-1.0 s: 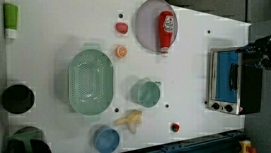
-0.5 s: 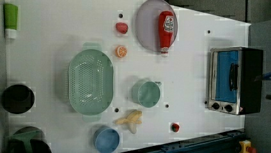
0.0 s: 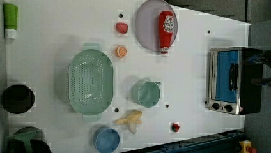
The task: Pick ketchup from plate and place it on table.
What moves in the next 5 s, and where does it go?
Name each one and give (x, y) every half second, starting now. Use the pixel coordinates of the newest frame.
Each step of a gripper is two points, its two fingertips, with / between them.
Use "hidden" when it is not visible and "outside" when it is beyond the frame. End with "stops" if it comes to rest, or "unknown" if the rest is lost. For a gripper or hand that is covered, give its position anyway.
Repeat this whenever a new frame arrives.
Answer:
red ketchup bottle: (166, 32) (166, 32) (166, 32) (166, 32) (166, 30) (167, 26) (169, 25) (174, 26) (200, 30) (228, 40) (216, 60)
black robot gripper: (244, 60)/(252, 81) (218, 55)/(227, 71) (193, 51)/(203, 60) (167, 46)/(179, 50) (163, 33)/(174, 36) (157, 30)/(170, 33) (159, 29)/(171, 32) (165, 29)/(178, 32) (190, 33)/(205, 36) (217, 42)/(235, 45) (209, 61)/(226, 64)

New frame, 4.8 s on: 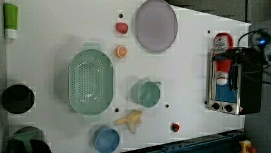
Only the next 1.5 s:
red ketchup bottle: (223, 57) (207, 65) (191, 73) (177, 79)
black robot gripper: (213, 58)/(230, 60) (203, 65)/(219, 69) (193, 72)/(207, 77) (184, 77)/(197, 84)

